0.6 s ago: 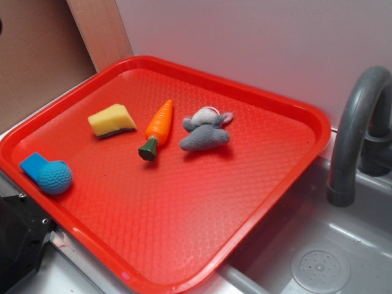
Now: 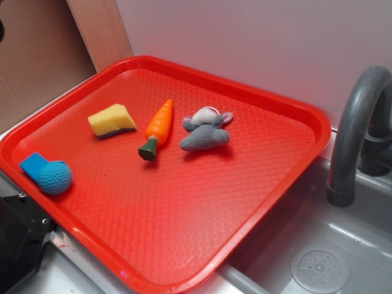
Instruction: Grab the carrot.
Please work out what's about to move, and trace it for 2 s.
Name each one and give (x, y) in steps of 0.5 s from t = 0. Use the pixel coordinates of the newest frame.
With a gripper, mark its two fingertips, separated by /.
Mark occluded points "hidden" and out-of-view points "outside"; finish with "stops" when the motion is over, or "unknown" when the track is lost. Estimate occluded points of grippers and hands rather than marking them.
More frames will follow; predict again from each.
black robot gripper: outside outside (56, 51)/(113, 38) (96, 82)/(148, 72) (135, 113)/(182, 106)

